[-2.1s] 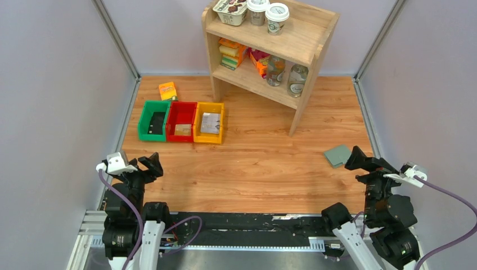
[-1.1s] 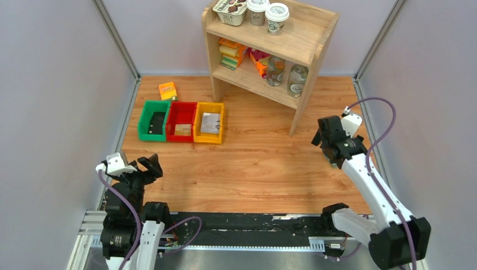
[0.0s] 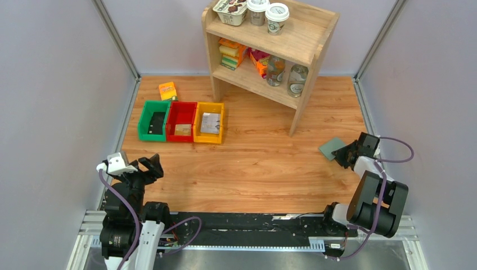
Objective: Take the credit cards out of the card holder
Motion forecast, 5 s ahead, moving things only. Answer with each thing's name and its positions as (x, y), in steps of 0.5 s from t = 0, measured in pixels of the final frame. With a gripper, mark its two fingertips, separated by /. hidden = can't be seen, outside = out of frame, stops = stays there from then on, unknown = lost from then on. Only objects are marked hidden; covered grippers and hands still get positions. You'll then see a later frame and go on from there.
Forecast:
green card holder: (333, 148) (293, 161) (253, 174) (247, 176) (247, 176) (247, 176) (247, 176) (246, 176) (246, 172) (263, 154) (253, 169)
robot's left gripper: (138, 161)/(157, 154) (168, 154)/(185, 151) (199, 172)/(212, 170) (214, 183)/(228, 180) (223, 180)/(238, 177) (222, 179)/(237, 175) (224, 178)/(239, 175) (225, 180)/(240, 176) (207, 188)/(223, 184) (191, 182)/(209, 180) (188, 182)/(206, 180)
robot's right gripper: (333, 153)/(335, 155) (291, 157)/(292, 158) (253, 177)/(257, 177) (245, 171)/(265, 167) (254, 174)/(274, 166) (252, 172)/(257, 170) (247, 175)/(253, 172) (250, 177)/(258, 175) (250, 176)/(250, 176) (267, 153)/(267, 153) (249, 171)/(256, 166)

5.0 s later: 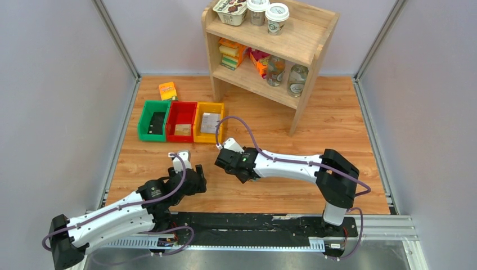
green card holder: (252, 170) (253, 168) (250, 166) (243, 166) (244, 166) (244, 166) (243, 167) (243, 167) (242, 167) stops
robot's left gripper: (188, 182)/(206, 180) (187, 185)/(207, 182) (187, 189)/(206, 185) (197, 188)/(213, 184) (206, 165)/(226, 164) (226, 160)/(239, 161) (238, 161)/(246, 163) (235, 165)/(243, 167) (239, 166)/(241, 167) (237, 168)/(237, 168) (230, 166)/(235, 165)
robot's right gripper: (248, 173)/(256, 166) (262, 162)/(274, 159) (254, 172)/(261, 171) (248, 174)/(255, 173) (254, 161)/(260, 162) (251, 161)/(257, 162) (249, 161)/(254, 162) (248, 161)/(252, 162) (248, 161)/(252, 162) (247, 161)/(251, 162) (245, 164)/(249, 165)

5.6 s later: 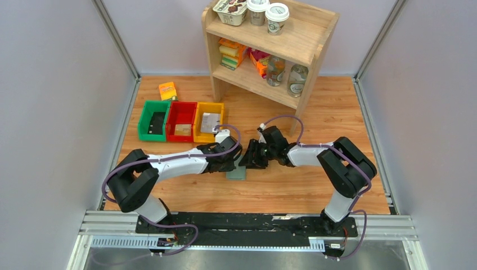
green card holder: (236, 167) (237, 167) (238, 169) (240, 171) (241, 172) (240, 173) (242, 174) (246, 174) (246, 174) (248, 174) (243, 175)
robot's left gripper: (229, 167)/(231, 167) (230, 167)/(232, 167) (231, 170)/(238, 169) (233, 169)/(242, 168) (237, 170)/(238, 170) (229, 170)/(229, 170) (226, 178)/(226, 178) (230, 178)/(230, 178) (229, 178)/(229, 178) (225, 178)/(225, 178) (219, 179)/(219, 179)
robot's right gripper: (240, 165)/(246, 167) (243, 166)/(244, 166) (246, 169)/(246, 169) (247, 169)/(247, 169) (247, 170)/(247, 170) (248, 169)/(248, 169) (243, 167)/(258, 165) (233, 172)/(253, 164) (238, 172)/(258, 164) (260, 166)/(281, 161) (266, 171)/(286, 167)

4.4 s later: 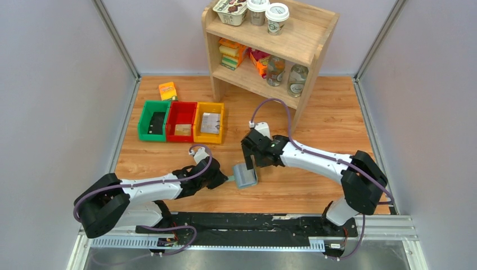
green card holder: (246, 175) (244, 175) (239, 176) (245, 176) (253, 176) (246, 177) (240, 179) stops
robot's left gripper: (226, 178)/(226, 178) (220, 179)/(220, 179) (218, 179)/(218, 179) (234, 164)/(234, 164) (239, 168)/(239, 168) (212, 182)/(212, 182) (211, 184)/(212, 184) (205, 180)/(214, 177) (209, 175)/(214, 173) (219, 172)/(222, 171) (219, 179)/(221, 178)
robot's right gripper: (253, 164)/(274, 158) (267, 171)/(287, 168) (250, 157)/(267, 155) (249, 160)/(265, 157) (252, 160)/(268, 157) (244, 167)/(259, 166) (235, 174)/(247, 174) (217, 182)/(227, 181) (219, 183)/(226, 183) (226, 179)/(229, 179) (235, 171)/(243, 170)

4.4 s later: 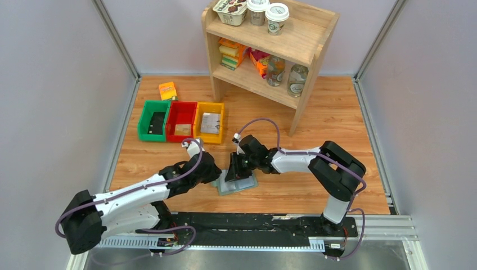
robot's right gripper: (226, 180)/(228, 180) (233, 173)/(240, 172) (241, 176)/(251, 174) (239, 177)/(249, 174) (239, 177)/(250, 174) (236, 177)/(246, 175) (238, 174)/(248, 172) (239, 176)/(249, 173) (234, 178)/(244, 176) stops

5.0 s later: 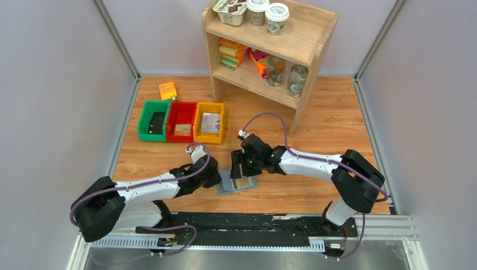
robot's left gripper: (221, 178)/(222, 178) (213, 177)/(216, 175) (228, 172)/(232, 170) (224, 180)/(227, 179) (226, 180)/(228, 178) (222, 176)/(227, 174) (223, 179)/(227, 177) (227, 177)/(230, 175) (230, 175)/(231, 173) (229, 173)/(229, 173) (226, 177)/(226, 177)

